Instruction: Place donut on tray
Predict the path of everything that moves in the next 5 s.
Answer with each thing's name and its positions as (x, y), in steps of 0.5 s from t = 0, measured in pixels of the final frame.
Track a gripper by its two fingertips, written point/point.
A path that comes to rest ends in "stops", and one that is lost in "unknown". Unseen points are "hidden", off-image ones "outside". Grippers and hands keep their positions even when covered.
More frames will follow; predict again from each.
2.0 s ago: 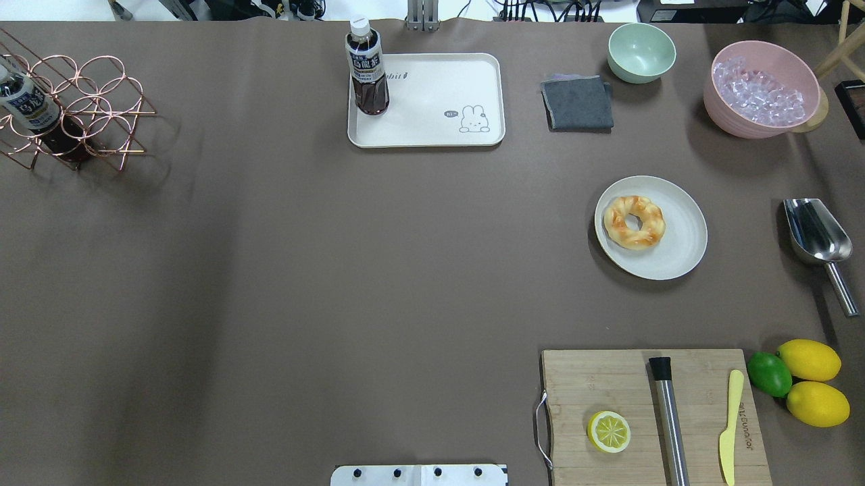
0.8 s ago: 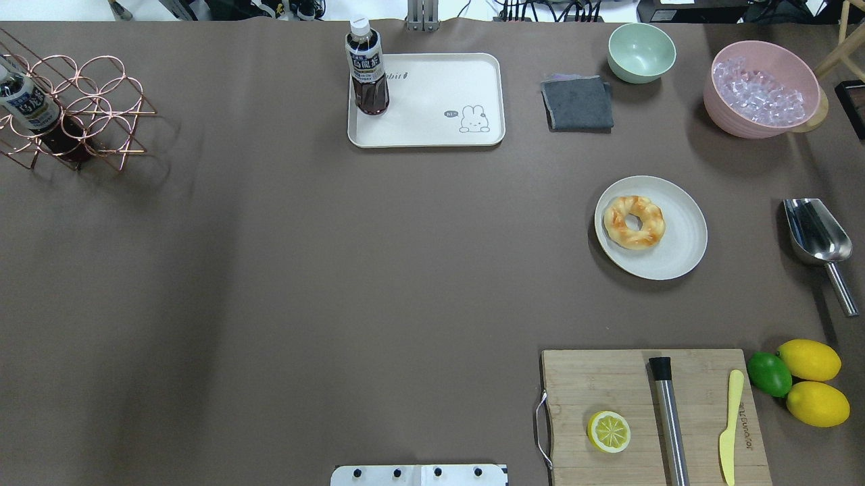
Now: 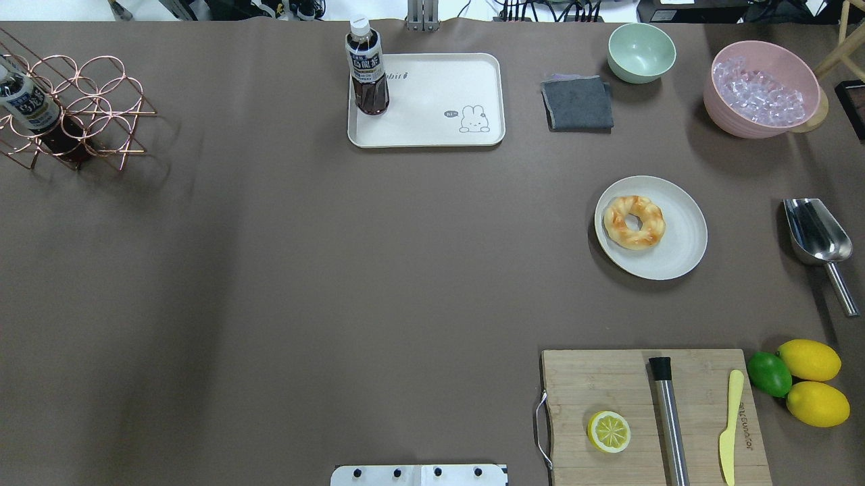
white round plate: (651, 227) (651, 227) (651, 227) (651, 227) (651, 227) (651, 227) (651, 227) (643, 224) (630, 221) (556, 154) (493, 106)
golden donut: (634, 223) (634, 223) (634, 223) (634, 223) (634, 223) (634, 223) (634, 223) (625, 220) (613, 216) (542, 149) (483, 102)
robot's right gripper: outside outside (813, 200)/outside (708, 210)/(757, 221) (690, 216)/(725, 227) (683, 228)/(711, 236) (686, 235)/(709, 241) (692, 236)/(693, 236) (671, 217)/(672, 217) (608, 171)/(609, 171) (539, 125)/(540, 126)

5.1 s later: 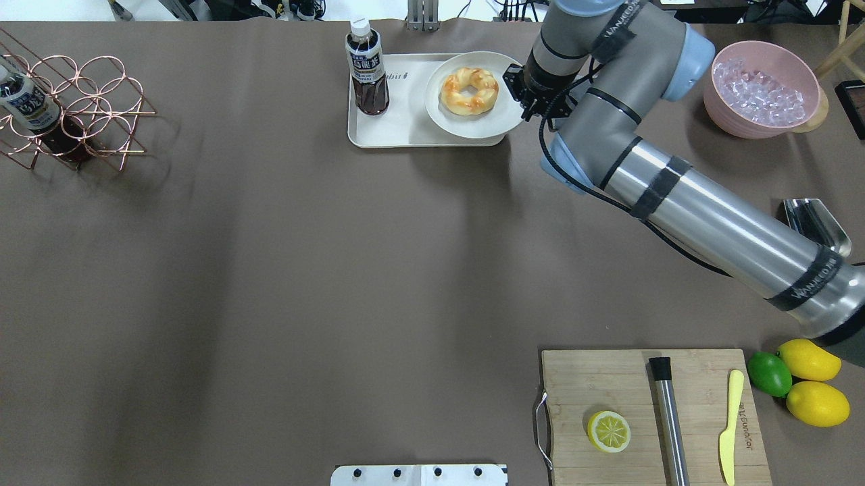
white round plate: (477, 94) (447, 82) (441, 92) stops
golden donut: (469, 90) (441, 78) (434, 86) stops
robot's right gripper: (527, 117)/(528, 117) (492, 106)/(493, 106) (478, 112)/(485, 117) (488, 111)/(522, 133) (556, 136)/(600, 157) (702, 173)/(755, 186) outside outside outside outside outside

